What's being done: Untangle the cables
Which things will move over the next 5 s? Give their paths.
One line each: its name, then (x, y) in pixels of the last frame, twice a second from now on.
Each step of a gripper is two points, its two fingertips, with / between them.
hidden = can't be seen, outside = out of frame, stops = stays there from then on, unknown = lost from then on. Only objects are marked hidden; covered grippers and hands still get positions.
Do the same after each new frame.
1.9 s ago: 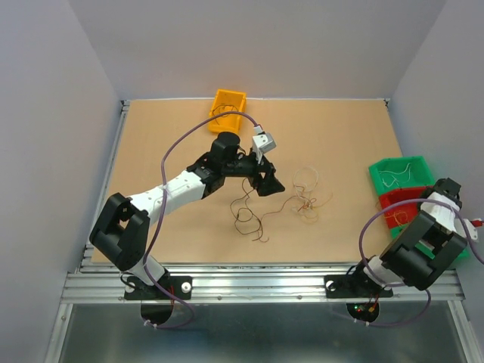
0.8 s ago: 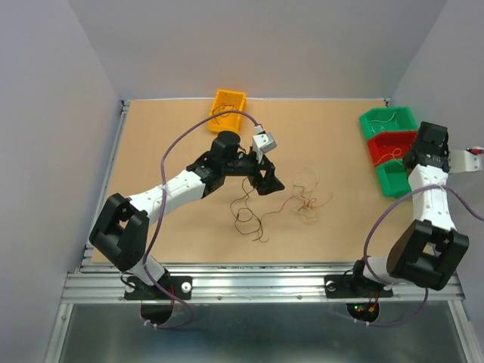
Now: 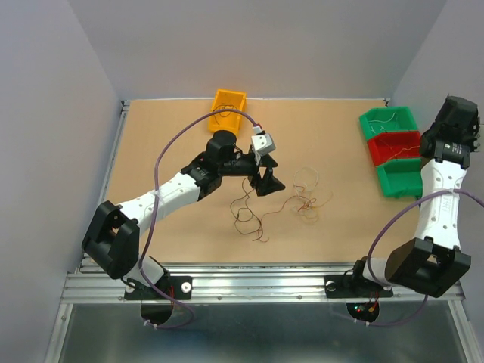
yellow cable: (407, 150) (412, 141) (439, 89) (400, 134) (383, 155) (379, 159) (377, 160) (377, 160) (377, 160) (373, 160) (368, 164)
robot's left gripper: (278, 165)/(285, 187) (280, 167)/(286, 189) (282, 169)/(287, 192) (283, 174)/(287, 197) (283, 175)/(288, 198) (284, 177)/(288, 200) (286, 178)/(289, 202) stops
robot's right gripper: (461, 135)/(461, 135) (470, 112)/(470, 112) (482, 90)/(482, 90) (474, 114)/(474, 114) (459, 135)/(459, 135) (430, 168)/(430, 168) (412, 185)/(412, 185) (412, 183)/(412, 185) (419, 166)/(418, 181) (395, 148)/(399, 162) (374, 174)/(379, 187)

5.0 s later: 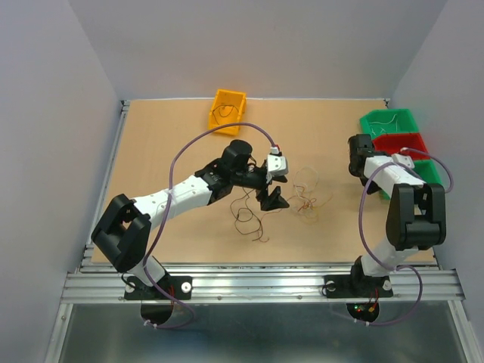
yellow cable: (368, 164) (366, 168) (368, 168) (373, 164) (379, 163) (379, 164) (376, 163) (368, 167) (367, 167) (367, 167) (378, 162)
robot's right gripper: (374, 176)/(379, 189) (377, 184)/(381, 198) (381, 192)/(381, 192) (407, 183)/(407, 183) (414, 183)/(414, 183) (421, 170)/(422, 181) (406, 161)/(408, 168) (374, 170)/(381, 183) (373, 185)/(379, 196) (378, 189)/(378, 189) (416, 176)/(416, 176)

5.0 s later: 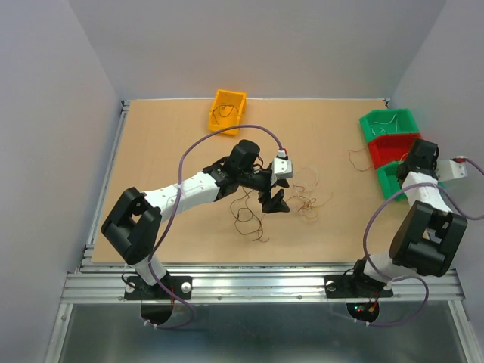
yellow cable: (378, 162) (378, 162) (378, 162) (375, 162) (372, 161) (370, 161) (371, 161) (380, 159) (399, 160) stops
robot's left gripper: (289, 187)/(290, 210) (290, 187)/(291, 209) (290, 188)/(291, 210) (290, 188)/(291, 210) (288, 184)/(291, 206) (251, 138)/(264, 157) (254, 142)/(266, 161) (255, 145)/(267, 164) (257, 148)/(268, 167) (259, 152)/(270, 171) (260, 151)/(270, 170)
robot's right gripper: (416, 176)/(416, 176) (405, 190)/(405, 190) (408, 184)/(408, 188) (415, 174)/(415, 181) (382, 148)/(389, 162) (350, 144)/(361, 162) (343, 144)/(354, 155) (356, 146)/(356, 146) (402, 141)/(402, 141) (402, 146)/(402, 146) (403, 148)/(404, 154)

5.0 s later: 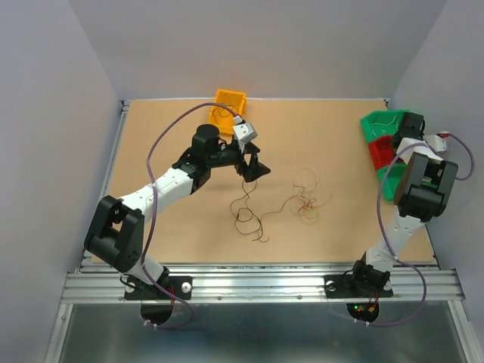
yellow cable: (401, 160) (401, 160) (382, 156) (375, 155) (374, 156) (371, 154) (394, 158) (402, 162) (407, 166) (409, 170) (409, 175)
robot's right gripper: (403, 148)/(404, 154) (413, 129)/(417, 147) (388, 126)/(401, 145) (342, 124)/(361, 134) (350, 135)/(362, 142) (357, 142)/(357, 142) (388, 137)/(388, 137) (394, 155)/(394, 155) (395, 156)/(395, 156) (401, 153)/(401, 159) (409, 139)/(410, 153)

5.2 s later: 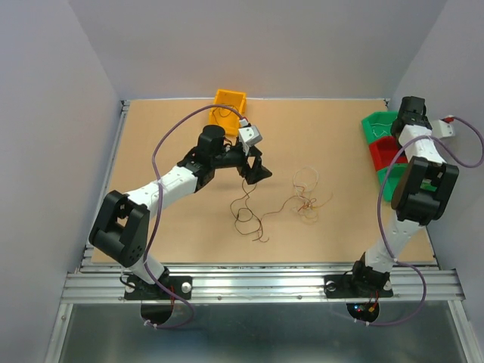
red cable: (292, 207) (292, 207) (292, 207) (292, 207) (292, 207) (292, 207) (291, 196) (288, 183) (273, 170) (269, 152) (212, 54)
white cable: (306, 187) (306, 187) (306, 187) (306, 187) (306, 187) (306, 187) (298, 190) (287, 194) (270, 187) (267, 176) (257, 158)
yellow cable: (311, 208) (311, 208) (311, 208) (311, 208) (311, 208) (311, 208) (298, 210) (281, 213) (272, 207) (269, 200) (252, 183)
robot's left gripper: (262, 154)/(272, 173) (273, 162)/(282, 183) (305, 185)/(312, 204) (306, 193)/(310, 201) (306, 196)/(311, 207) (316, 202)/(316, 203) (309, 196)/(309, 196) (304, 162)/(304, 162) (278, 146)/(278, 146) (272, 139)/(272, 139) outside
robot's right gripper: (406, 138)/(410, 152) (369, 137)/(384, 154) (355, 135)/(373, 148) (355, 136)/(373, 149) (356, 137)/(373, 150) (356, 138)/(374, 151) (342, 143)/(360, 152) (319, 144)/(332, 142) (286, 171)/(295, 154) (249, 175)/(257, 160) (245, 167)/(245, 167)

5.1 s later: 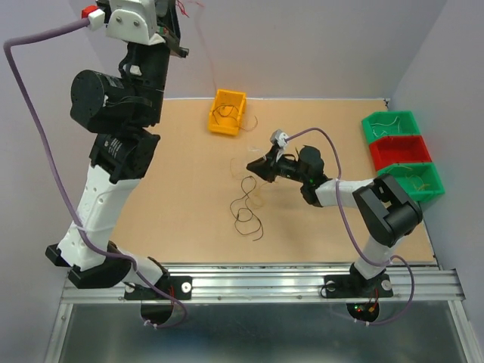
red cable: (198, 30) (225, 113) (230, 160) (238, 169) (245, 164) (243, 160) (240, 163) (242, 168) (261, 159) (310, 137) (358, 115)
white cable: (255, 154) (277, 184) (275, 190) stops
yellow cable: (248, 179) (256, 186) (260, 188) stops
robot's left gripper: outside (224, 62)/(224, 62) (239, 129)/(239, 129) (247, 139)/(247, 139) (255, 150)/(255, 150) (252, 147)/(252, 147) (244, 136)/(244, 136) (252, 150)/(252, 150) (245, 146)/(245, 146) (221, 121)/(236, 132) (219, 129)/(235, 137)
robot's right gripper: (245, 168)/(245, 167) (244, 173)/(252, 155) (249, 172)/(260, 153) (244, 175)/(254, 157) (235, 159)/(250, 143) (245, 153)/(245, 153) (239, 165)/(254, 150) (229, 159)/(241, 141) (231, 153)/(231, 153) (256, 144)/(256, 144) (337, 95)/(337, 95)

